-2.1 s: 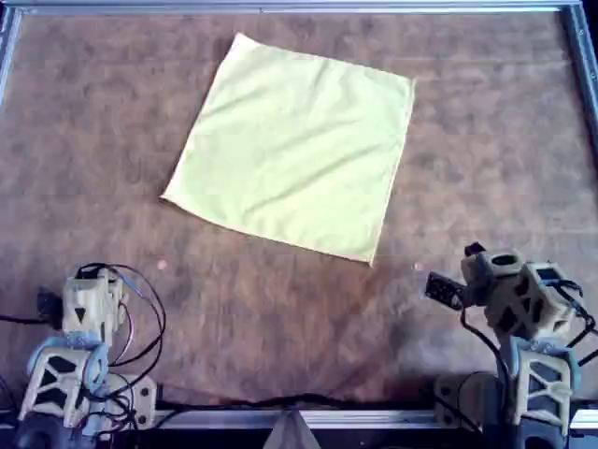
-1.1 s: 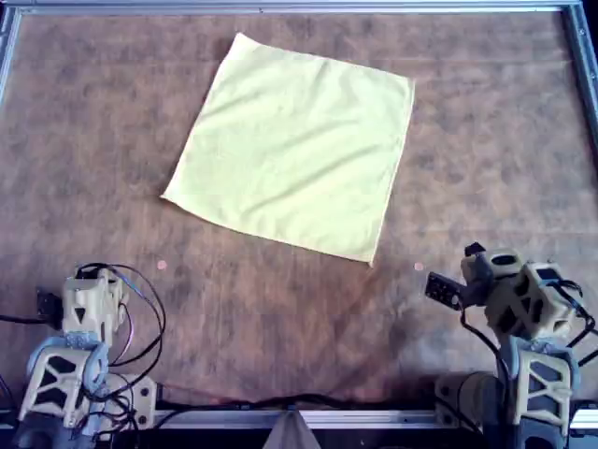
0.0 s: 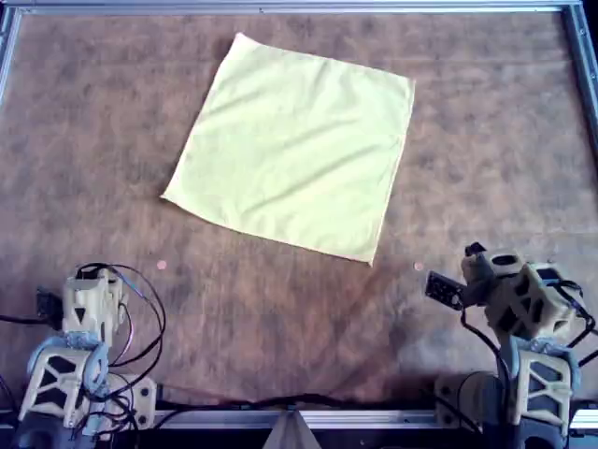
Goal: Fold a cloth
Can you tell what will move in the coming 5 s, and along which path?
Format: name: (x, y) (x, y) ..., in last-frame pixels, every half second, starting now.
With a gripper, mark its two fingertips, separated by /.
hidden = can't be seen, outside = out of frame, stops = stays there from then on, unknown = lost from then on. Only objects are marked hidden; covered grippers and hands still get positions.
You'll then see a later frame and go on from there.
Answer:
left gripper: (108, 286)/(114, 287) (108, 286)/(114, 287) (110, 275)/(116, 276) (117, 246)/(123, 248) (118, 236)/(131, 241) (136, 204)/(153, 214) (154, 190)/(170, 201) (166, 180)/(180, 193) (170, 177)/(183, 191) stops
right gripper: (473, 244)/(467, 249) (470, 244)/(464, 249) (469, 220)/(462, 225) (464, 214)/(456, 224) (407, 224)/(402, 240) (383, 251)/(382, 271) (373, 249)/(375, 268) (364, 245)/(369, 261) (361, 239)/(366, 255) (359, 235)/(364, 249) (358, 232)/(362, 245)

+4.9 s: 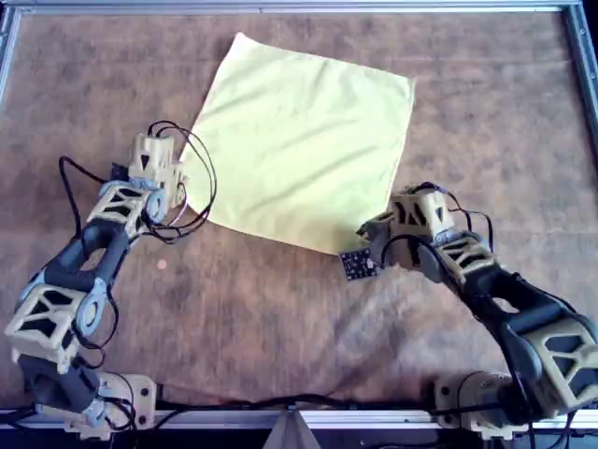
pale yellow cloth: (295, 150) (295, 150) (296, 153) (296, 164) (297, 155) (298, 141) (298, 128) (297, 117) stops
left gripper: (171, 177)/(183, 190) (174, 181)/(180, 187) (191, 195)/(195, 199) (191, 222)/(196, 226) (193, 204)/(198, 208) (195, 174)/(200, 178) (194, 138)/(199, 141) (192, 103)/(196, 106) (193, 98)/(198, 101) (191, 89)/(199, 100) (178, 64)/(192, 85)
right gripper: (357, 231)/(363, 245) (360, 237)/(362, 244) (364, 238)/(365, 243) (382, 236)/(383, 241) (390, 209)/(390, 214) (395, 175)/(394, 180) (395, 133)/(393, 138) (394, 93)/(390, 99) (405, 83)/(399, 93) (418, 75)/(411, 88) (448, 67)/(439, 83)

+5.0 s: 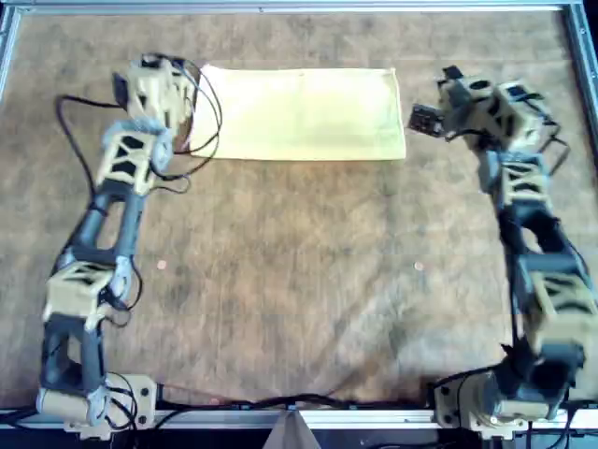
left gripper: (178, 64)/(192, 85) (101, 117)/(125, 137) (66, 190)/(93, 219) (97, 210)/(113, 226) (127, 230)/(133, 233) (128, 230)/(134, 233) (143, 195)/(153, 206) (170, 163)/(185, 181) (183, 151)/(197, 167) (196, 138)/(210, 153) (201, 137)/(211, 148)
right gripper: (448, 67)/(439, 83) (486, 109)/(471, 124) (463, 180)/(452, 195) (464, 197)/(455, 211) (464, 215)/(458, 227) (459, 214)/(453, 226) (435, 179)/(431, 196) (401, 162)/(401, 180) (397, 152)/(398, 170) (393, 141)/(395, 159) (390, 143)/(392, 156)

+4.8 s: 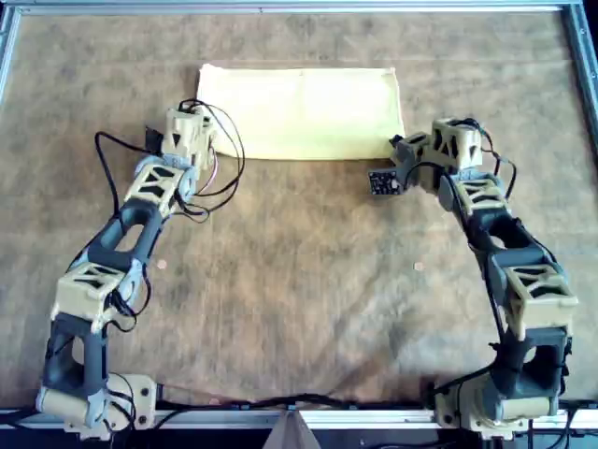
pale yellow cloth: (298, 114) (298, 114) (296, 113) (297, 129) (300, 151) (299, 177) (295, 200) (294, 206) stops
left gripper: (200, 135)/(212, 150) (204, 140)/(209, 145) (203, 140)/(208, 145) (200, 156)/(206, 161) (204, 163)/(210, 167) (202, 188)/(207, 193) (194, 225)/(200, 229) (191, 233)/(198, 241) (185, 234)/(196, 249) (171, 237)/(187, 256) (162, 234)/(169, 253)
right gripper: (391, 139)/(393, 157) (389, 149)/(390, 153) (388, 141)/(389, 146) (390, 160)/(391, 165) (397, 180)/(397, 185) (400, 204)/(401, 209) (401, 227)/(402, 232) (403, 233)/(406, 244) (409, 233)/(410, 251) (416, 244)/(414, 261) (423, 229)/(420, 243)

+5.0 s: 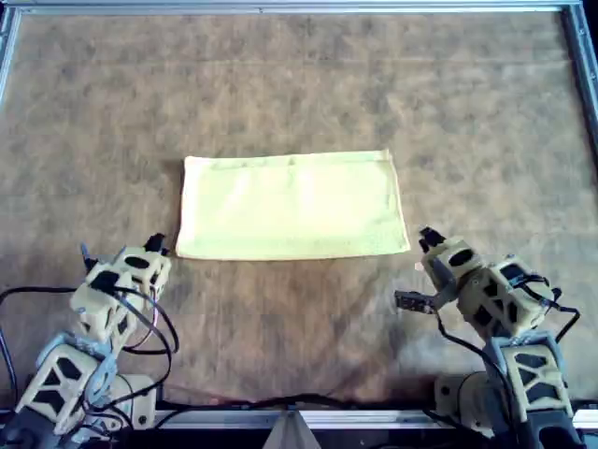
pale yellow cloth: (293, 207) (293, 207) (293, 207) (293, 207) (291, 206) (289, 205) (283, 203) (260, 200) (241, 198) (238, 201) (235, 205)
right gripper: (423, 229)/(420, 243) (416, 234)/(413, 252) (408, 232)/(409, 249) (400, 229)/(405, 245) (394, 226)/(398, 237) (389, 223)/(391, 230) (367, 217)/(368, 222) (281, 202)/(282, 207) (211, 193)/(212, 197) (199, 202)/(200, 207) (187, 211)/(188, 216)

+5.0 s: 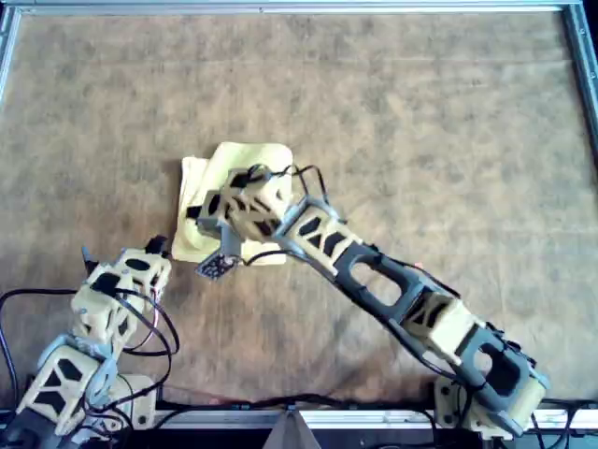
left gripper: (163, 236)/(169, 254) (151, 233)/(158, 251) (136, 230)/(144, 247) (117, 229)/(127, 244) (115, 235)/(126, 249) (113, 245)/(126, 259) (110, 260)/(127, 277) (108, 272)/(127, 292) stops
right gripper: (187, 211)/(188, 216) (255, 199)/(255, 215) (335, 196)/(334, 218) (438, 223)/(435, 232) (452, 224)/(449, 231) (460, 234)/(456, 238) (458, 254)/(455, 259) (456, 270)/(453, 275) stops

